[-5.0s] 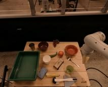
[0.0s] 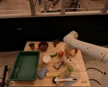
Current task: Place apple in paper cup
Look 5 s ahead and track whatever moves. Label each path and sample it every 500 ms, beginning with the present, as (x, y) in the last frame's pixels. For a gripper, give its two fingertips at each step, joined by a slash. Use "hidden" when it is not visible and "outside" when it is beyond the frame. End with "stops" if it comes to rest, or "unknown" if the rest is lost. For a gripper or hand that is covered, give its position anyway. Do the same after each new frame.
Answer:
red apple: (61, 54) (61, 54) (61, 54) (61, 54) (61, 54) (61, 54) (61, 54) (60, 53) (61, 52) (61, 50) (62, 49)
robot's right gripper: (73, 56)/(66, 49) (74, 55)/(65, 48) (74, 54)/(66, 48) (70, 55)/(61, 49) (68, 56)/(60, 50) (67, 57)/(58, 51) (65, 57)/(57, 52) (63, 56)/(59, 54) (62, 54)/(61, 54) (62, 51)/(61, 51) (62, 50)/(61, 49)

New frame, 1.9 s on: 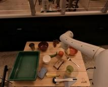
red apple: (61, 54) (61, 54) (61, 54) (60, 53) (61, 52) (61, 51) (62, 49) (61, 49) (60, 50) (59, 50) (58, 51)
robot's right gripper: (68, 55)/(60, 49) (67, 56)/(59, 51) (66, 57)/(57, 52) (63, 57)/(59, 54) (62, 54)/(61, 54) (62, 52)/(61, 51) (62, 50)/(61, 49) (61, 49)/(61, 48) (60, 49)/(59, 48) (57, 48)/(57, 48) (56, 49)/(56, 49)

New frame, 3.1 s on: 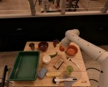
red apple: (62, 49) (61, 49) (60, 50) (59, 50) (58, 51) (56, 52) (55, 52) (54, 53) (53, 54) (52, 54) (51, 55)
robot's right gripper: (62, 50)/(61, 49) (61, 49)/(61, 48) (59, 49)/(59, 48) (57, 48)/(57, 48) (56, 49)/(55, 49) (54, 50)/(54, 50) (52, 51)/(52, 51) (51, 52)/(50, 52) (50, 54)/(49, 53) (49, 55)/(49, 55) (50, 56)/(49, 56)

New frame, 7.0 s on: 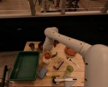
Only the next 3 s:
red apple: (47, 56) (47, 56) (45, 55) (46, 58) (47, 59) stops
robot's right gripper: (46, 57)/(45, 57) (48, 58)/(42, 57) (51, 58)/(39, 56) (51, 58)/(39, 56) (51, 58)/(39, 55) (52, 57)/(40, 55) (52, 57)/(40, 55)

